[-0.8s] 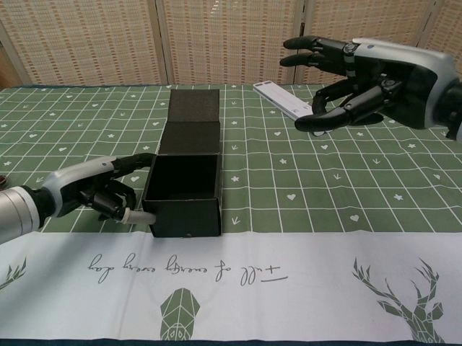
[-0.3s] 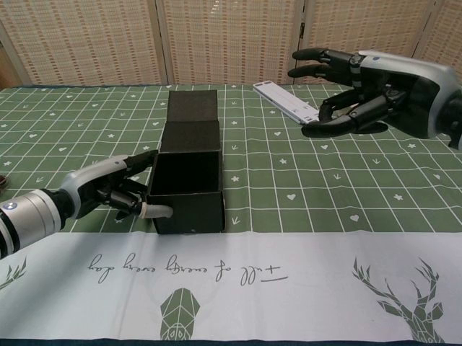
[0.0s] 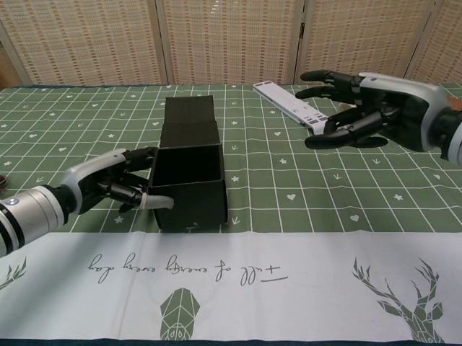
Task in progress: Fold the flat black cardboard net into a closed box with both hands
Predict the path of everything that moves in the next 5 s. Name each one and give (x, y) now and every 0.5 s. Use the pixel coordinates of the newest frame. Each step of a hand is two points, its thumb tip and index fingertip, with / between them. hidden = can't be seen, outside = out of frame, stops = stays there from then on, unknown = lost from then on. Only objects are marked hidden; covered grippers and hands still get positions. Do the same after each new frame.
black cardboard box: (190, 169) (190, 148) (217, 150) (219, 170) (205, 179) (191, 177) (180, 180) (176, 184) (168, 191) (163, 196) (162, 193)
left robot hand: (172, 203)/(159, 151) (162, 192)/(157, 126) (176, 214)/(180, 136) (186, 216)/(183, 144) (183, 201)/(172, 142) (172, 191)/(168, 136) (163, 189)/(165, 129) (160, 193)/(162, 129) (139, 204)/(149, 137) (121, 205)/(138, 133) (108, 196)/(126, 121)
right robot hand: (306, 143)/(301, 76) (274, 156)/(279, 103) (246, 136)/(242, 95) (201, 119)/(207, 77) (185, 138)/(183, 77) (196, 166)/(173, 97) (203, 183)/(169, 116) (194, 189)/(160, 122) (185, 192)/(149, 126) (181, 196)/(142, 131) (184, 198)/(146, 145)

